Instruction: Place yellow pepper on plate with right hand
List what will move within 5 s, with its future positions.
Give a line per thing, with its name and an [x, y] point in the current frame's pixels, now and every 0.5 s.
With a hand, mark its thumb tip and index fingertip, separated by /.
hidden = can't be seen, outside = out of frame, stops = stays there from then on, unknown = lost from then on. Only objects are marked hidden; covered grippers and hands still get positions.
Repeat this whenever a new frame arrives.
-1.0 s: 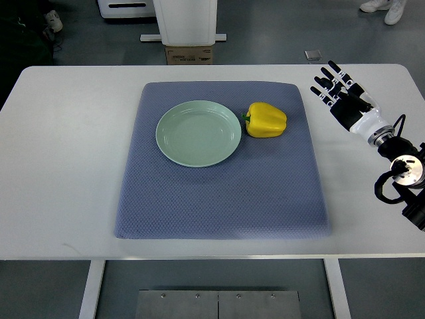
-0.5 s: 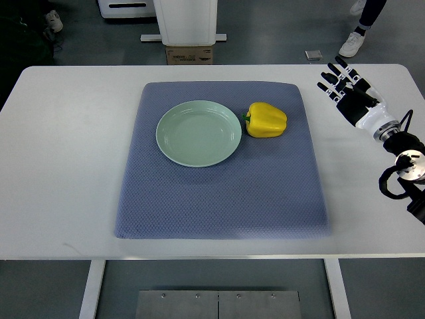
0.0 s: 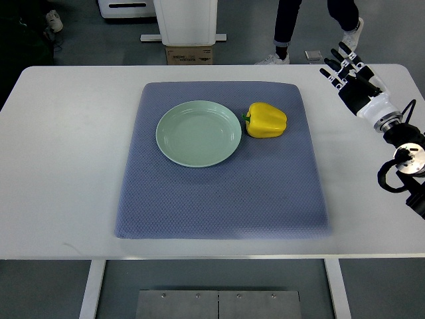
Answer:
yellow bell pepper: [266, 120] [266, 120] [266, 120] [264, 122] [265, 126] [264, 116] [255, 101] [228, 93] [191, 85] [163, 90] [156, 100]
right robot hand: [333, 62]/[340, 43] [293, 91]/[299, 54] [277, 121]/[270, 72] [261, 143]/[243, 94] [263, 145]/[243, 109] [261, 133]/[246, 102] [251, 118]/[238, 86] [224, 110]/[211, 76] [187, 103]/[171, 66] [159, 108]/[140, 70] [153, 118]/[132, 79]

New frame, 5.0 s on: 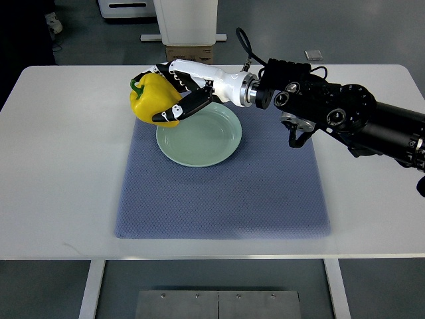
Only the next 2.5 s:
yellow bell pepper: [156, 100] [177, 116] [189, 128] [205, 147] stops
right robot hand: [153, 118]/[132, 80] [172, 132]/[157, 97] [183, 141]/[171, 110] [187, 138]/[184, 87] [198, 89]/[205, 43] [258, 62]/[257, 34]

